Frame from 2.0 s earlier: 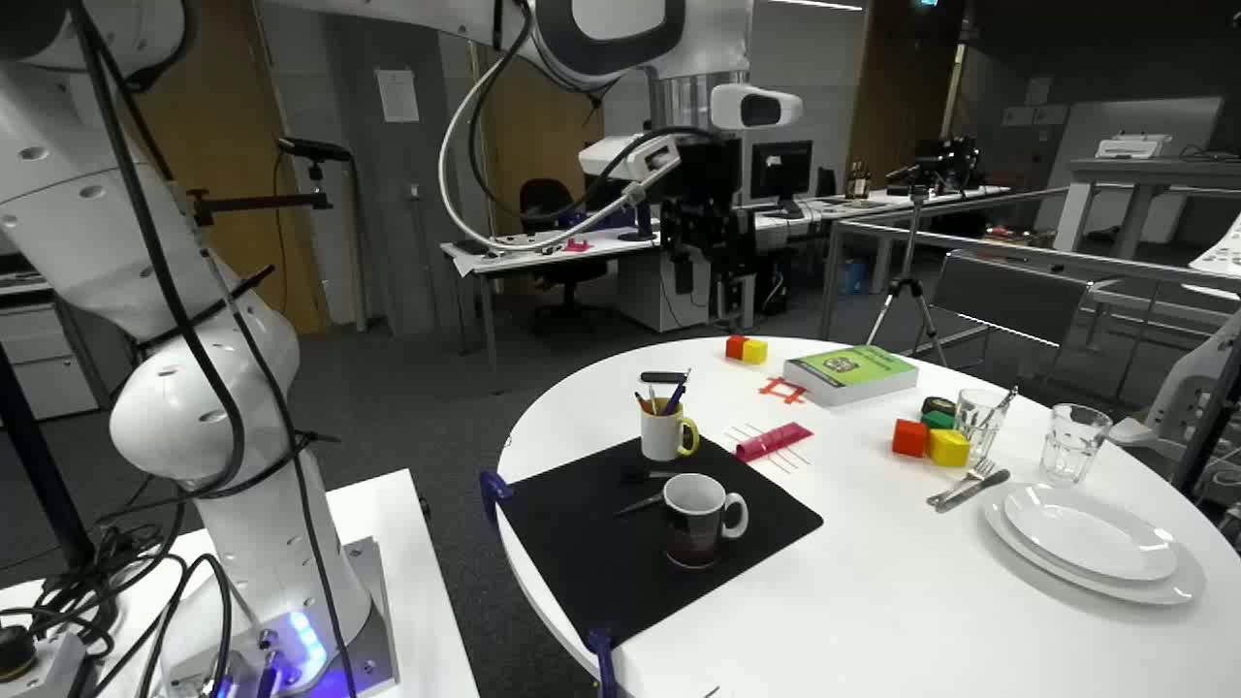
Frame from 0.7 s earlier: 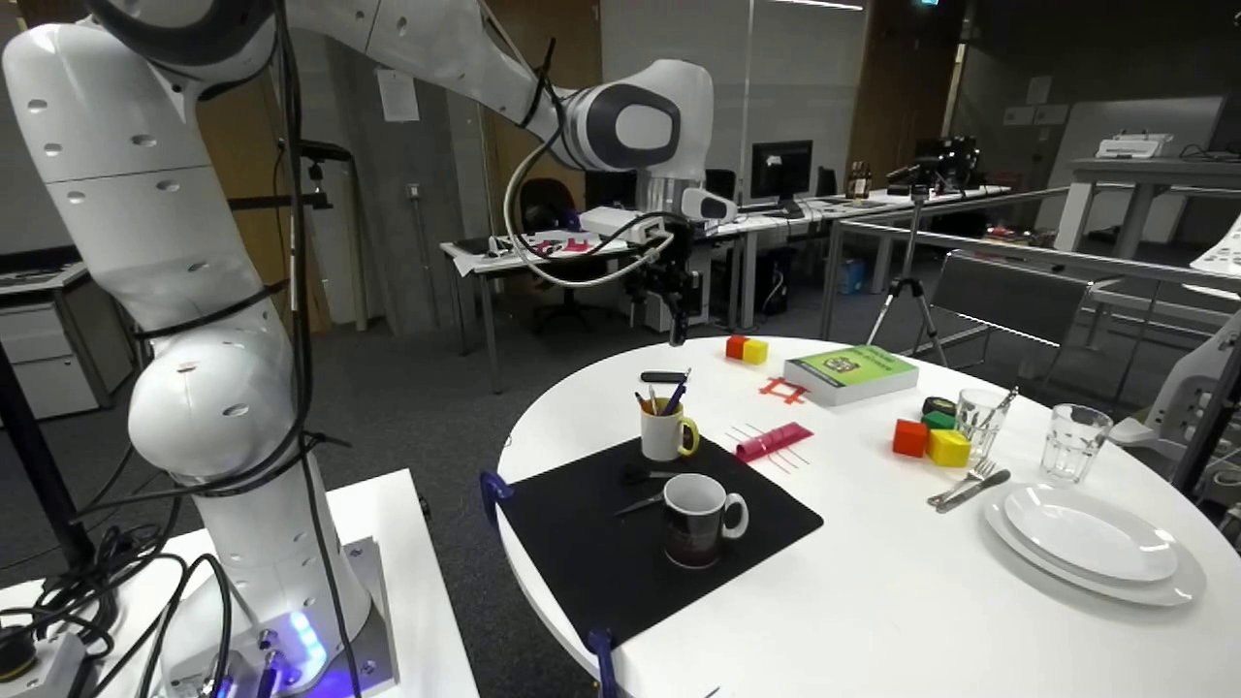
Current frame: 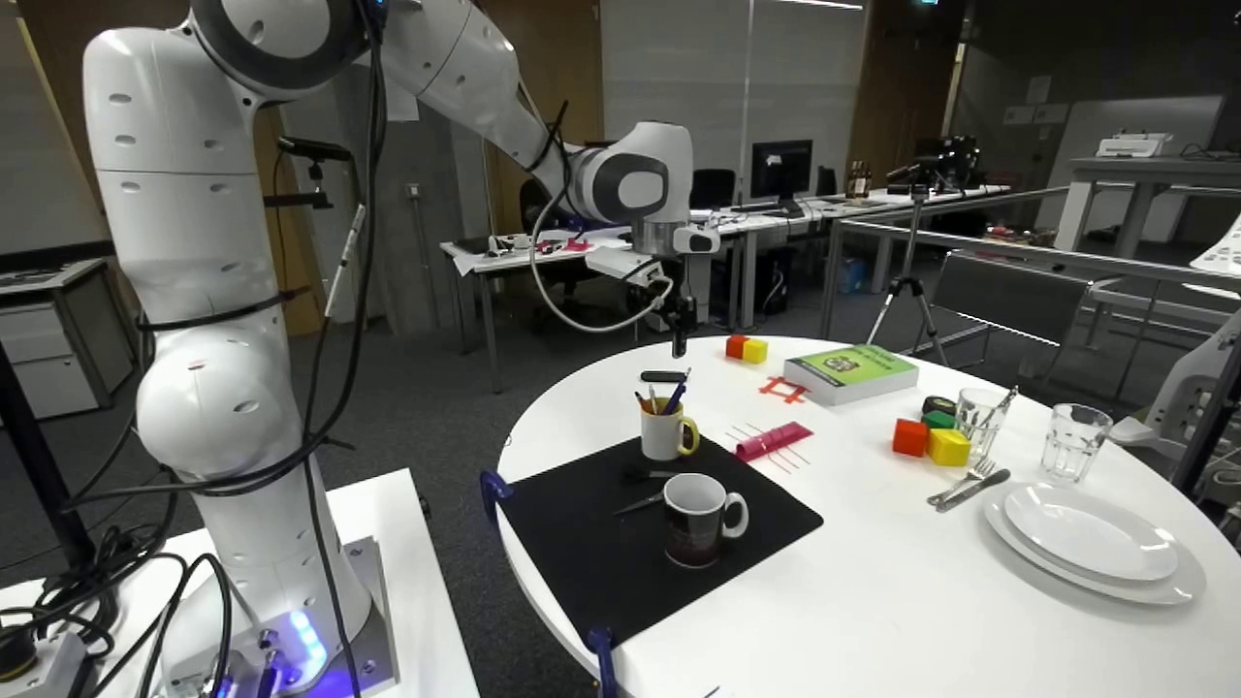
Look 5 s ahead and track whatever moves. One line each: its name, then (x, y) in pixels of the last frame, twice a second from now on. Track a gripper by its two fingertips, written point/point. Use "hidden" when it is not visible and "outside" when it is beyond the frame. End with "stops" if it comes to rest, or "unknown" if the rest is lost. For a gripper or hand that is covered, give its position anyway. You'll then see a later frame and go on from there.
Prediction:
gripper: (679, 357)/(644, 341) (672, 362)/(638, 348) (674, 365)/(641, 351) (668, 369)/(635, 354) (680, 368)/(649, 353) (693, 371)/(663, 355) (703, 370)/(672, 354) (709, 371)/(677, 356) (708, 376)/(688, 368) (702, 376)/(701, 376) (707, 377)/(697, 374)

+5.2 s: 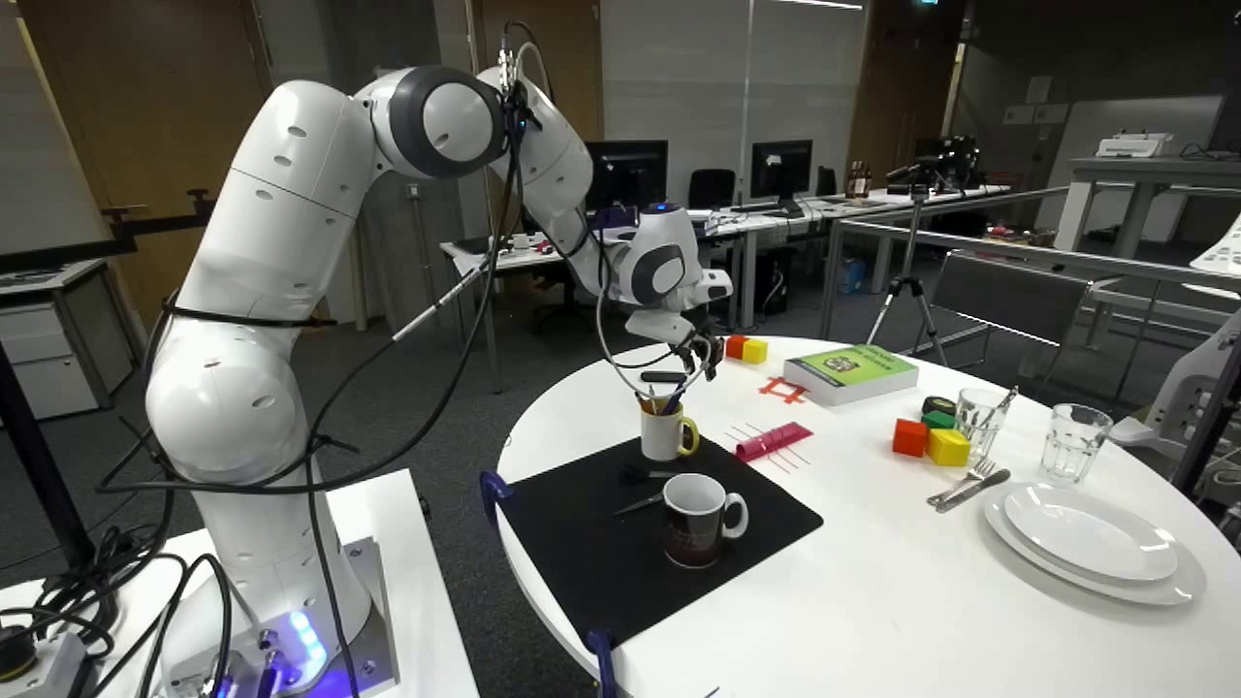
blue pen with clear end: (673, 405) (673, 405) (673, 405) (675, 403) (677, 401) (675, 382) (673, 363) (685, 347) (700, 332) (722, 350) (710, 381)
gripper: (711, 377)/(693, 372) (714, 377)/(679, 367) (710, 379)/(682, 371) (703, 381)/(695, 379) (700, 383)/(698, 382) (697, 373)/(696, 373) (697, 337)/(696, 337) (706, 305)/(704, 305) (727, 287)/(725, 287) (757, 303)/(755, 303) (751, 341)/(749, 341)

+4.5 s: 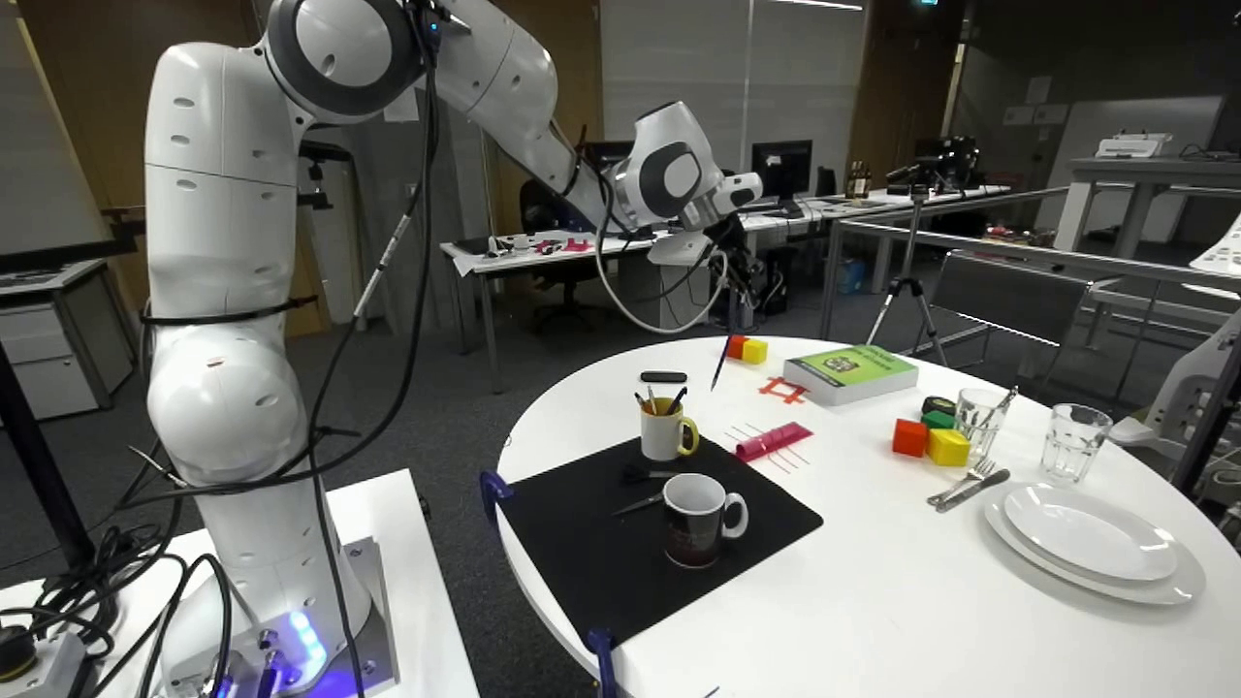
blue pen with clear end: (723, 351) (709, 383) (694, 415) (681, 435) (677, 450) (675, 461) (667, 471) (672, 493) (677, 512) stops
gripper: (758, 305)/(756, 305) (750, 344)/(748, 344) (735, 391)/(734, 391) (726, 416)/(724, 416) (720, 431)/(719, 430) (718, 443)/(716, 443) (709, 457)/(707, 457) (712, 462)/(701, 458) (725, 421)/(696, 411) (721, 367)/(690, 357) (710, 362)/(680, 351)

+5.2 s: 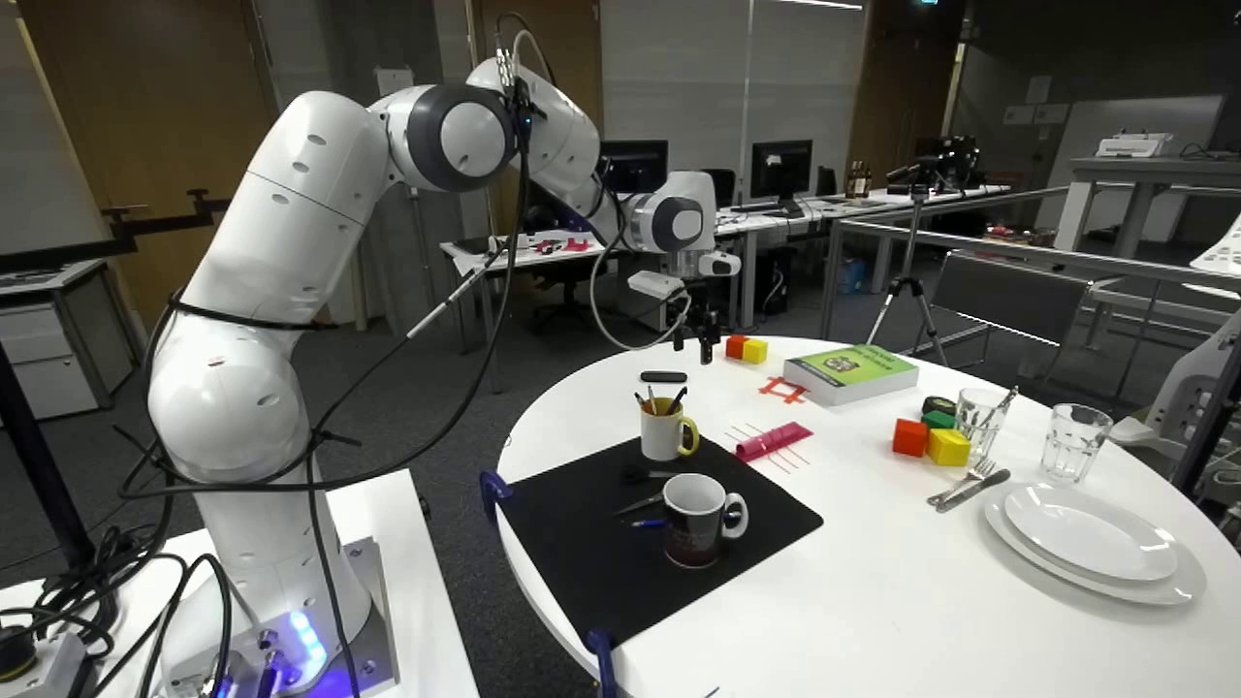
gripper: (706, 363)/(680, 351) (706, 374)/(691, 354) (715, 375)/(699, 356) (720, 387)/(702, 371) (717, 385)/(699, 368) (704, 388)/(684, 373) (691, 395)/(669, 380) (690, 391)/(667, 376) (697, 390)/(673, 376) (699, 393)/(679, 383) (690, 398)/(685, 395)

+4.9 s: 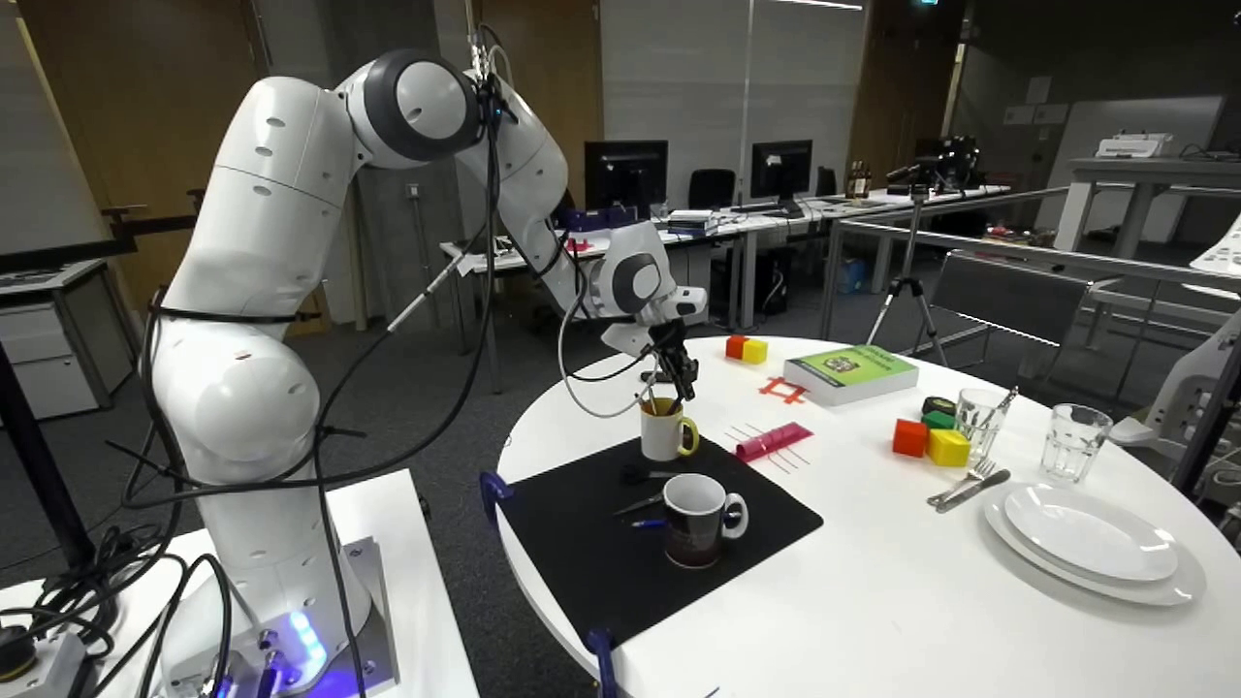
dark blue pen: (667, 417) (665, 417) (664, 405) (674, 374) (692, 351) (701, 362) (692, 394) (687, 428) (682, 449) (679, 463) (675, 471)
gripper: (691, 397)/(684, 393) (687, 396)/(684, 394) (685, 383)/(682, 381) (699, 346)/(696, 344) (718, 322)/(715, 320) (729, 336)/(726, 333) (724, 370)/(720, 368) (719, 406)/(716, 404) (715, 433)/(711, 431) (713, 446)/(708, 444) (710, 455)/(706, 453)

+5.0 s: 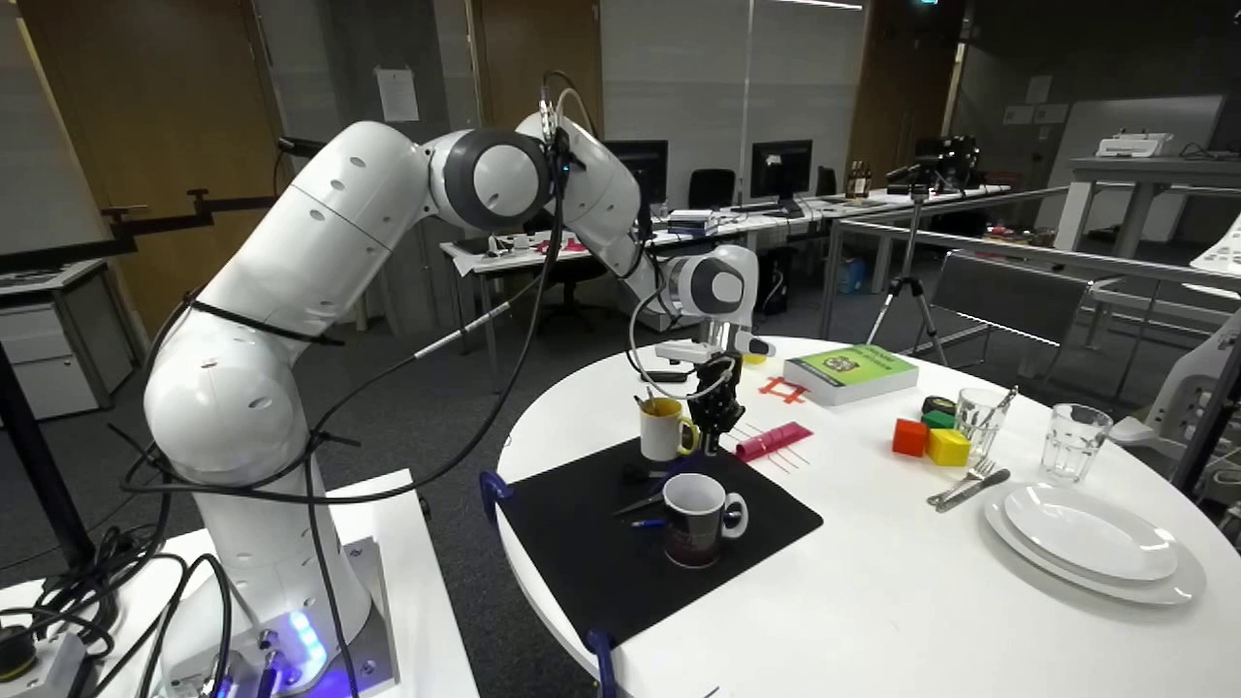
dark blue pen: (675, 471) (671, 477) (663, 493) stops
gripper: (710, 455)/(706, 453) (708, 459)/(704, 457) (703, 471)/(699, 469) (713, 473)/(694, 465) (739, 439)/(705, 427) (739, 390)/(706, 380) (715, 385)/(683, 373) (703, 398)/(664, 388) (704, 408)/(661, 402) (693, 410)/(649, 402) (687, 404)/(643, 396)

